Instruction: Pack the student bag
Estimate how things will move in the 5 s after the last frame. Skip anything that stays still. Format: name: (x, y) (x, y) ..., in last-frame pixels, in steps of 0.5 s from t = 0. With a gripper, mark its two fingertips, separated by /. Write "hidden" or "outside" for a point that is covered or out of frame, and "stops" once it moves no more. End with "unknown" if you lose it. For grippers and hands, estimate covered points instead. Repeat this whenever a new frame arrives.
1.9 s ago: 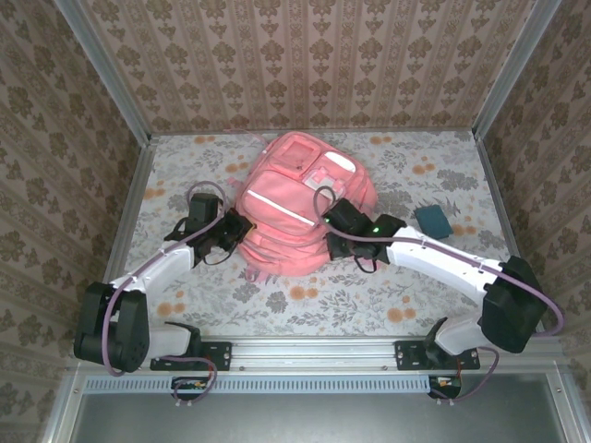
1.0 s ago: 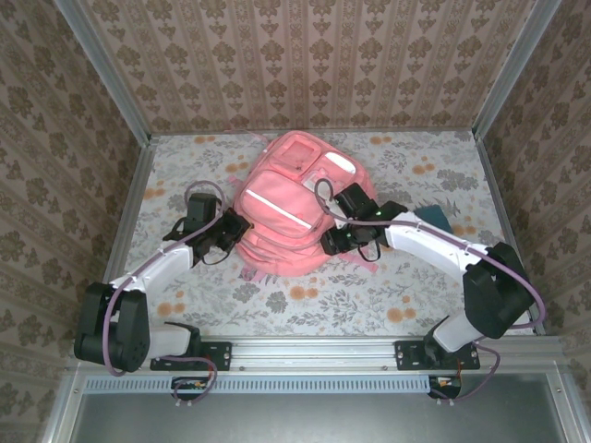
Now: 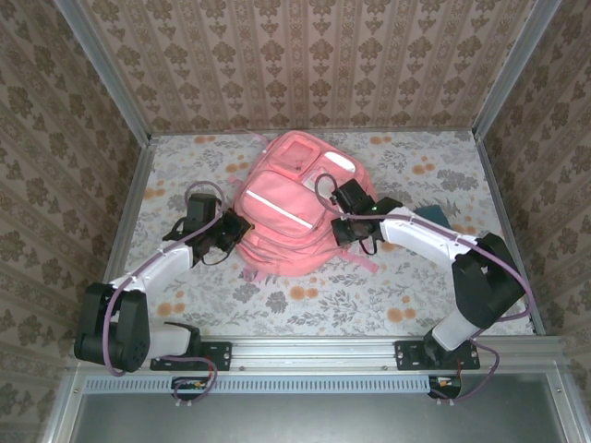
pink backpack: (301, 203) (308, 209) (308, 209) (308, 209) (307, 209) (307, 209) (309, 210) stops
robot's left gripper: (248, 227)/(248, 227) (238, 229)/(250, 214) (245, 207)/(260, 197) (292, 191)/(302, 188) (301, 192)/(307, 191) (301, 192)/(306, 191) (301, 193)/(306, 191) (304, 194)/(306, 194) (302, 192)/(310, 189) (301, 232)/(313, 230) (319, 247)/(328, 246)
robot's right gripper: (344, 230)/(344, 230) (358, 221)/(364, 221) (330, 211)/(353, 211) (321, 218)/(342, 216) (324, 223)/(343, 220) (333, 233)/(342, 231) (335, 236)/(336, 236) (322, 247)/(322, 247) (331, 236)/(349, 235) (327, 224)/(339, 233) (325, 224)/(332, 229)

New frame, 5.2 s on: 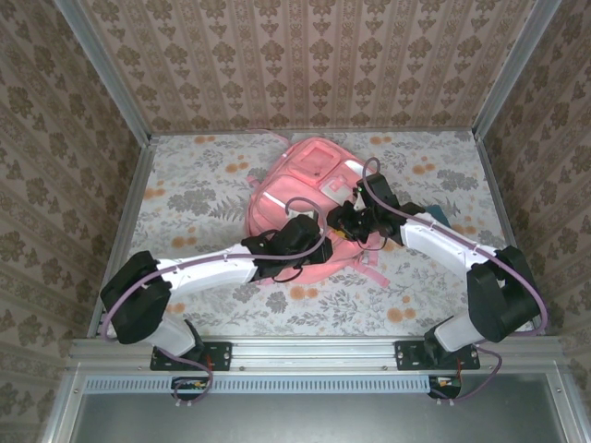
robot's left gripper: (321, 247)/(328, 246) (324, 245)/(324, 245) (291, 240)/(291, 240) (301, 241)/(305, 242) (316, 242)/(324, 244) (318, 240)/(329, 243) (319, 237)/(327, 238) (323, 236)/(323, 236) (314, 232)/(314, 232) (301, 238)/(308, 241) (317, 226)/(329, 231)
robot's right gripper: (325, 224)/(332, 229) (329, 225)/(331, 227) (345, 222)/(346, 223) (342, 214)/(358, 224) (337, 223)/(351, 231) (330, 218)/(334, 222) stops

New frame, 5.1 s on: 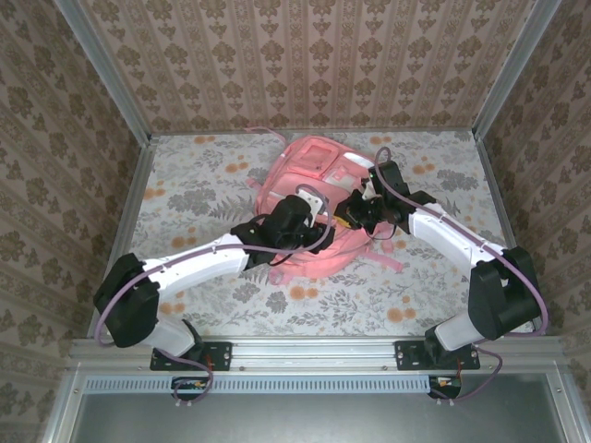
robot's left gripper: (319, 227)/(331, 232) (317, 227)/(329, 232) (313, 233)/(327, 238) (315, 233)/(325, 236) (319, 233)/(319, 233) (303, 232)/(303, 232) (276, 231)/(276, 231) (248, 217)/(248, 217) (249, 209)/(260, 212) (244, 195)/(263, 193) (273, 183)/(285, 179)
robot's right gripper: (333, 216)/(335, 218) (333, 216)/(334, 217) (328, 215)/(330, 217) (326, 216)/(328, 217) (325, 215)/(326, 216) (325, 217)/(326, 217) (329, 218)/(331, 219) (343, 214)/(344, 215) (354, 201)/(367, 211) (317, 216)/(333, 223) (319, 224)/(334, 230)

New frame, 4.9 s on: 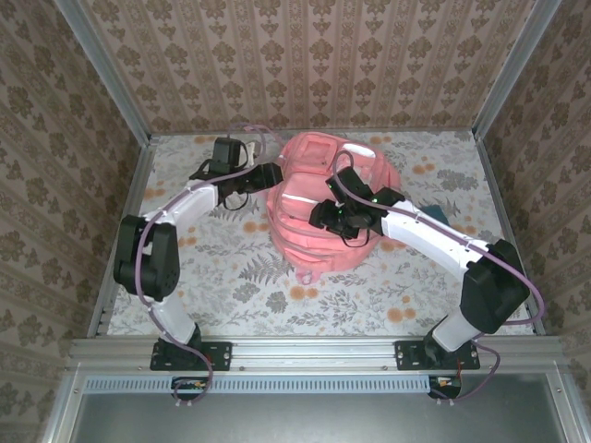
pink backpack: (330, 201) (330, 200) (324, 206) (320, 206) stops
robot's left gripper: (268, 181)/(281, 176) (287, 189)/(292, 188) (286, 205)/(287, 205) (265, 215)/(281, 213) (287, 242)/(302, 249) (298, 238)/(306, 242) (300, 238)/(307, 241) (305, 240)/(313, 244) (306, 242)/(309, 243) (298, 240)/(298, 240) (269, 232)/(277, 235)
robot's right gripper: (316, 222)/(332, 228) (327, 227)/(341, 234) (337, 226)/(351, 233) (338, 223)/(352, 231) (335, 221)/(348, 229) (330, 216)/(342, 225) (328, 216)/(340, 226) (328, 217)/(339, 228) (329, 218)/(339, 229) (334, 219)/(337, 223) (332, 213)/(343, 224)

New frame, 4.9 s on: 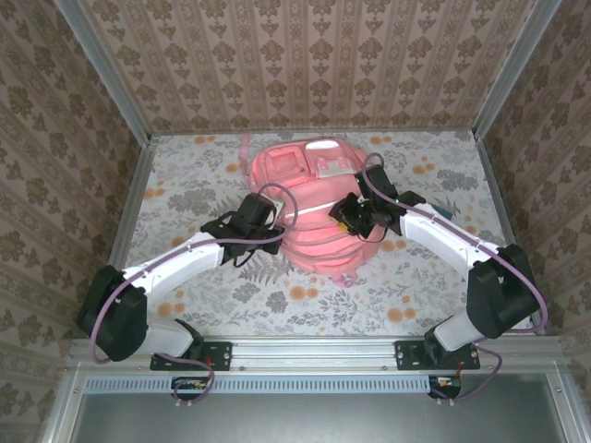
teal wallet: (433, 221) hidden (433, 222) (435, 224) (433, 227) (417, 233) (409, 230) (407, 227) (395, 219) (381, 209) (349, 204)
robot's left gripper: (276, 235)/(277, 235) (241, 220)/(269, 226) (244, 203)/(273, 212) (244, 203)/(273, 212) (263, 193)/(291, 206) (314, 199)/(330, 222) (328, 212)/(337, 229) (331, 217)/(334, 225) (331, 220)/(331, 220) (324, 205)/(324, 205) (322, 187)/(322, 187)
robot's right gripper: (333, 217)/(339, 223) (372, 202)/(396, 216) (414, 218)/(441, 229) (418, 216)/(432, 219) (426, 220)/(427, 220) (417, 224)/(418, 225) (412, 221)/(413, 221) (411, 217)/(412, 218) (411, 215)/(412, 215) (393, 206)/(393, 207) (349, 204)/(349, 204)

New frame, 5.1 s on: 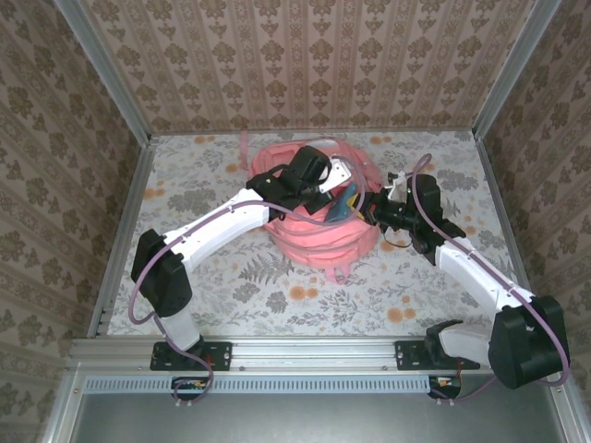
pink backpack: (319, 201) (317, 199) (318, 197) (318, 196) (319, 196) (322, 197) (326, 199) (330, 200) stops
teal wallet: (342, 203) (332, 198) (324, 198) hidden hidden hidden hidden hidden hidden hidden hidden
robot's left gripper: (322, 186)/(322, 186) (326, 180)/(326, 180) (328, 178)/(332, 181) (267, 172)/(287, 177) (236, 196)/(251, 188) (260, 190)/(271, 182) (270, 189)/(271, 189) (281, 199)/(281, 198) (280, 199)/(280, 199) (280, 200)/(280, 200) (275, 201)/(275, 201)
robot's right gripper: (349, 202)/(349, 202) (341, 199)/(341, 199) (332, 191)/(337, 202) (357, 217)/(364, 229) (333, 219)/(348, 229) (329, 225)/(344, 234) (333, 228)/(348, 236) (311, 241)/(328, 242) (302, 238)/(316, 241) (309, 235)/(317, 238) (326, 241)/(327, 241)

